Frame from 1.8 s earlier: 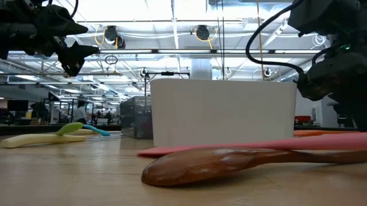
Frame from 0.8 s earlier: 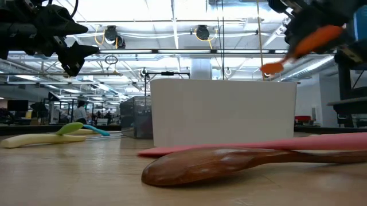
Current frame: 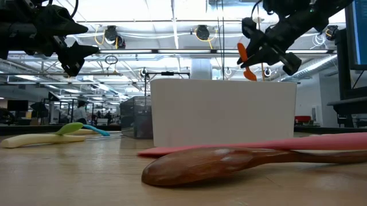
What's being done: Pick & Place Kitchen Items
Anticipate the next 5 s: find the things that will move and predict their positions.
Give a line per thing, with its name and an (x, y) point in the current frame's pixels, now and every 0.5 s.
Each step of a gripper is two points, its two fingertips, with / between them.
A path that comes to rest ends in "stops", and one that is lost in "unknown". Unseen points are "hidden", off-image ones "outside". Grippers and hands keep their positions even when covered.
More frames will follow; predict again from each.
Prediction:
orange plastic spoon: (246, 61) (244, 73) (243, 85) hidden hidden hidden hidden hidden hidden hidden hidden
robot's left gripper: (98, 49)/(87, 31) (98, 50)/(87, 31) (98, 50)/(88, 31) (98, 50)/(88, 31) (98, 50)/(87, 31) (98, 51)/(87, 31) (98, 52)/(87, 34) (98, 52)/(87, 34) (102, 35)/(90, 15) (103, 29)/(92, 7) (105, 16)/outside
robot's right gripper: (239, 63)/(240, 65) (238, 75)/(240, 76) (238, 91)/(240, 92) (238, 92)/(242, 95) (234, 88)/(241, 93) (228, 71)/(230, 73) (244, 51)/(244, 51) (260, 35)/(260, 35) (287, 34)/(287, 34) (279, 12)/(279, 13) outside

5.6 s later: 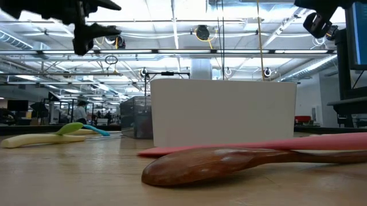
robot's left gripper: (122, 31)/(121, 8) (110, 39)/(117, 16) (77, 77)/(99, 63) (87, 83)/(109, 69) (62, 98)/(90, 88) (48, 112)/(82, 103) (41, 119)/(79, 111) (45, 132)/(83, 123) (53, 139)/(90, 131) (53, 140)/(89, 132) (53, 147)/(84, 140)
robot's right gripper: (296, 3)/(296, 3) (304, 8)/(303, 8) (303, 19)/(303, 19) (303, 20)/(303, 20) (303, 20)/(303, 21) (303, 21)/(303, 21) stops

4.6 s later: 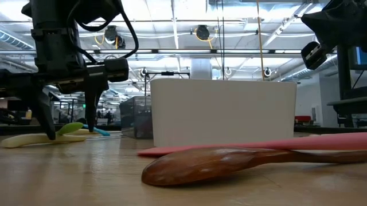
green plastic utensil: (67, 130) (69, 127) (71, 124) (92, 103) (121, 52) (146, 26) (157, 21) (189, 27) (211, 35) (214, 41) (212, 44)
yellow-handled metal utensil: (57, 140) (62, 139) (67, 139) stops
robot's left gripper: (53, 140)/(89, 132) (55, 147)/(81, 141) (75, 141)/(80, 140) (96, 113)/(101, 111) (128, 50)/(130, 48) (157, 23)/(159, 20) (164, 25)/(165, 22) (198, 31)/(199, 28) (218, 42)/(220, 39) (217, 48)/(219, 46) (214, 52)/(216, 49)
robot's right gripper: (303, 24)/(303, 24) (303, 24)/(303, 24) (303, 24)/(303, 24) (303, 24)/(303, 24) (302, 25)/(302, 26) (286, 33)/(285, 34) (282, 28)/(282, 28) (263, 23)/(262, 31) (242, 17)/(242, 37) (220, 29)/(222, 51) (209, 28)/(211, 49)

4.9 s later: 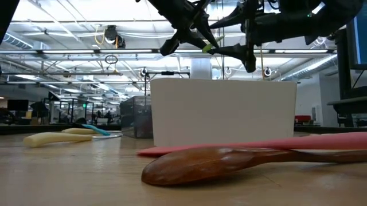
green plastic utensil: (212, 43) (213, 44) (215, 41) (217, 48) (223, 68) (235, 69) (249, 65) (256, 65) (255, 70) (253, 75) (252, 81)
robot's left gripper: (215, 51)/(217, 48) (215, 50)/(217, 47) (220, 44)/(222, 42) (218, 47)/(222, 42) (206, 60)/(213, 51) (202, 64)/(209, 56) (206, 61)/(213, 54) (209, 58)/(216, 50) (213, 54)/(220, 45) (215, 51)/(222, 43) (215, 51)/(222, 42)
robot's right gripper: (209, 28)/(212, 49) (209, 33)/(211, 48) (210, 41)/(211, 49) (211, 48)/(211, 49) (219, 69)/(219, 70) (242, 79)/(242, 80) (248, 74)/(249, 74) (249, 73)/(249, 73) (246, 77)/(246, 78) (245, 84)/(246, 86) (244, 83)/(247, 89)

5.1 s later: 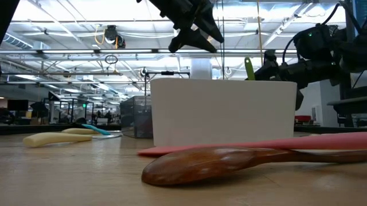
green plastic utensil: (252, 82) (252, 86) (252, 93) (248, 95) hidden hidden hidden hidden hidden hidden hidden
robot's left gripper: (215, 50)/(222, 41) (215, 50)/(222, 41) (215, 50)/(222, 41) (215, 50)/(222, 41) (214, 51)/(221, 43) (214, 52)/(221, 43) (216, 49)/(223, 39) (189, 53)/(197, 44) (138, 52)/(149, 48) (126, 57)/(137, 54) (124, 80)/(136, 78)
robot's right gripper: (244, 82)/(247, 89) (245, 85)/(247, 91) (245, 86)/(246, 90) (243, 79)/(246, 88) (241, 52)/(242, 61) (248, 31)/(246, 40) (258, 15)/(256, 19) (266, 27)/(266, 28) (278, 11)/(278, 11) (264, 34)/(264, 34) (252, 52)/(252, 52)

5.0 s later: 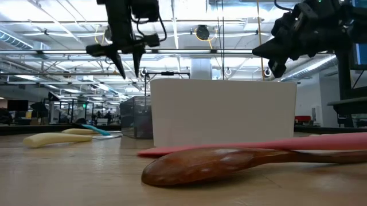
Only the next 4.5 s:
robot's left gripper: (124, 80)/(136, 78) (112, 92)/(123, 92) (92, 94)/(104, 95) (106, 97)/(117, 97) (107, 97)/(118, 97) (91, 111)/(102, 111) (90, 111)/(101, 112) (85, 120)/(96, 120) (84, 128)/(96, 129) (89, 130)/(100, 129)
robot's right gripper: (252, 52)/(252, 52) (257, 61)/(257, 61) (259, 64)/(259, 64) (260, 66)/(260, 66) (260, 66)/(260, 66) (262, 66)/(262, 66) (265, 59)/(265, 59) (268, 53)/(268, 53) stops

